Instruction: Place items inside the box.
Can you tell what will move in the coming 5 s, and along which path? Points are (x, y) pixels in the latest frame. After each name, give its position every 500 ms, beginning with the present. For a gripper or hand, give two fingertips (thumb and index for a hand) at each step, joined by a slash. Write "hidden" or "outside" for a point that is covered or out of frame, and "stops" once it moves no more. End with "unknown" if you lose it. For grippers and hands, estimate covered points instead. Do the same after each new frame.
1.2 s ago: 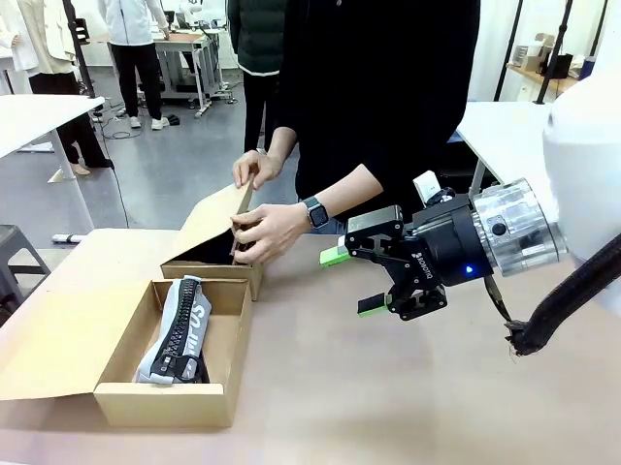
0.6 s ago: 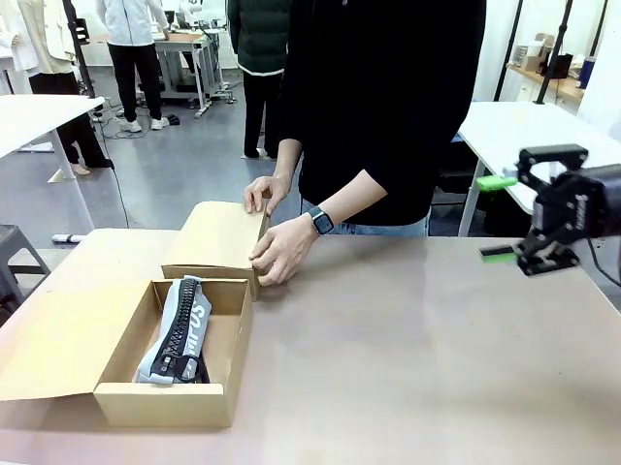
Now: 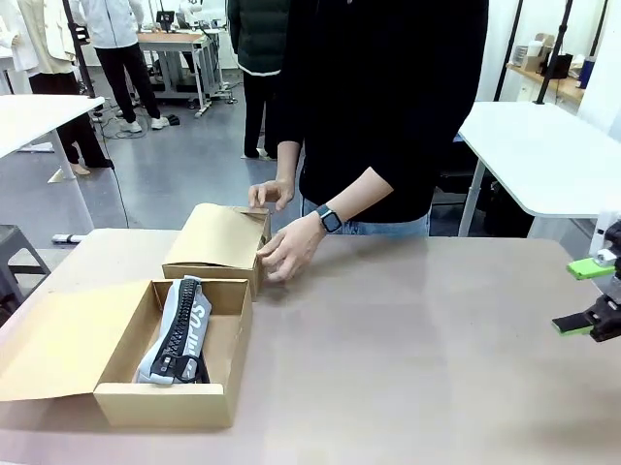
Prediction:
gray and black sneaker: (178, 334) (178, 334) (178, 334) (178, 334) (178, 334) (178, 334) (178, 334) (178, 334) (178, 334) (183, 334) (198, 333)
hand on the left: (278, 208)/(261, 205) (288, 229)/(279, 236) (279, 238)/(272, 250) (281, 239)/(274, 253) (286, 240)/(280, 253) (289, 240)/(283, 254) stops
hand on the right: (257, 254)/(263, 264) (335, 221)/(342, 230) (395, 237)/(402, 249) (406, 245)/(413, 258) (407, 247)/(413, 260) (407, 248)/(412, 261) stops
robot's left gripper: outside outside outside outside/(3, 258) outside/(4, 239) outside outside outside (9, 373)/(26, 341) (23, 382)/(44, 351) (32, 388)/(56, 356)

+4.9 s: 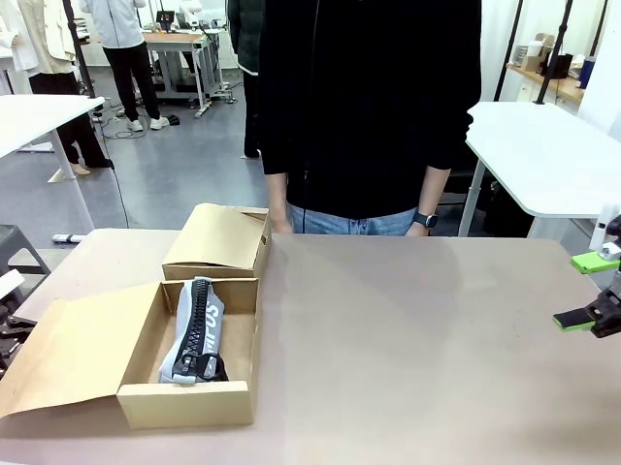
large cardboard shoebox: (144, 351) (151, 348) (150, 337) (170, 329) (205, 339) (207, 352) (208, 349) stops
gray and black sneaker: (195, 333) (209, 332) (213, 332) (213, 332) (213, 332) (213, 332) hidden (213, 332) stops
robot's left gripper: (31, 388)/(55, 356) (43, 373)/(67, 343) (59, 329)/(79, 294) (80, 280)/(101, 238) (179, 290)/(199, 250) (218, 348)/(237, 311) (211, 331)/(227, 293) (164, 279)/(180, 250) (164, 279)/(180, 250) (149, 267)/(165, 245) (112, 253)/(131, 253)

